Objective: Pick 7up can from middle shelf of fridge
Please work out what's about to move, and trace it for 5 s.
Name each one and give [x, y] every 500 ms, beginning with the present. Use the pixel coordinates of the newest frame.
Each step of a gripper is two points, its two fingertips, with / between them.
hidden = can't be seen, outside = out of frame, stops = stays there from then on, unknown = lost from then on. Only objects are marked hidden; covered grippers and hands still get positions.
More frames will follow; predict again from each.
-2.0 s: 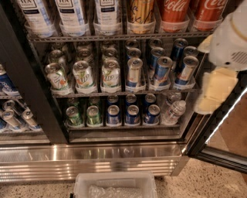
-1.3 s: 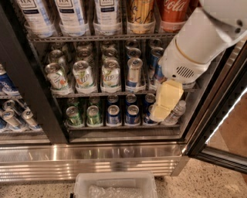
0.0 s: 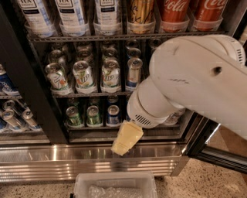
yellow two-finger gripper: [114, 151]/[136, 92] [109, 152]/[132, 94] [101, 149]/[127, 97] [93, 146]/[124, 99] [92, 142]/[124, 98] [91, 132]/[132, 89] [93, 127]/[136, 84] [92, 123]/[135, 84] [90, 113]/[131, 82] [87, 105]/[127, 80] [84, 103]/[123, 79]

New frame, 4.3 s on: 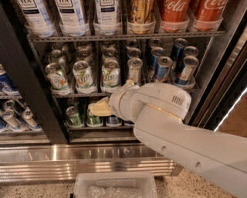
yellow two-finger gripper: [88, 107]/[129, 80] [85, 103]/[124, 79] [81, 103]/[121, 79] [81, 100]/[121, 75] [84, 97]/[123, 75] [85, 97]/[124, 76] [86, 96]/[124, 75] [86, 92]/[124, 72] [88, 91]/[125, 69] [89, 89]/[125, 68] [89, 87]/[125, 67]

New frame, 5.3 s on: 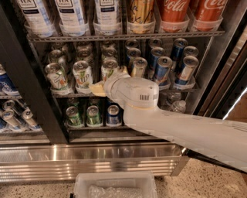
yellow two-finger gripper: [89, 86]/[125, 67] [90, 86]/[125, 66] [90, 85]/[125, 66] [91, 83]/[125, 66] [96, 79]/[122, 68] [97, 78]/[121, 68] [97, 78]/[121, 68] stops

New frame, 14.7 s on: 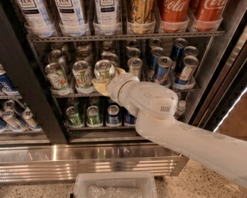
white 7up can: [105, 73] [107, 81] [108, 84] [108, 85] [108, 87] [109, 88] [109, 89] [110, 90] [110, 92] [110, 93] [110, 94]
yellow two-finger gripper: [92, 80]/[117, 68] [95, 87]/[120, 76] [95, 90]/[121, 79] [95, 92]/[121, 80] [96, 93]/[121, 81] [96, 94]/[121, 82] [96, 96]/[122, 84] [97, 97]/[122, 85] [97, 98]/[122, 86] [98, 99]/[122, 87] [98, 99]/[123, 88]

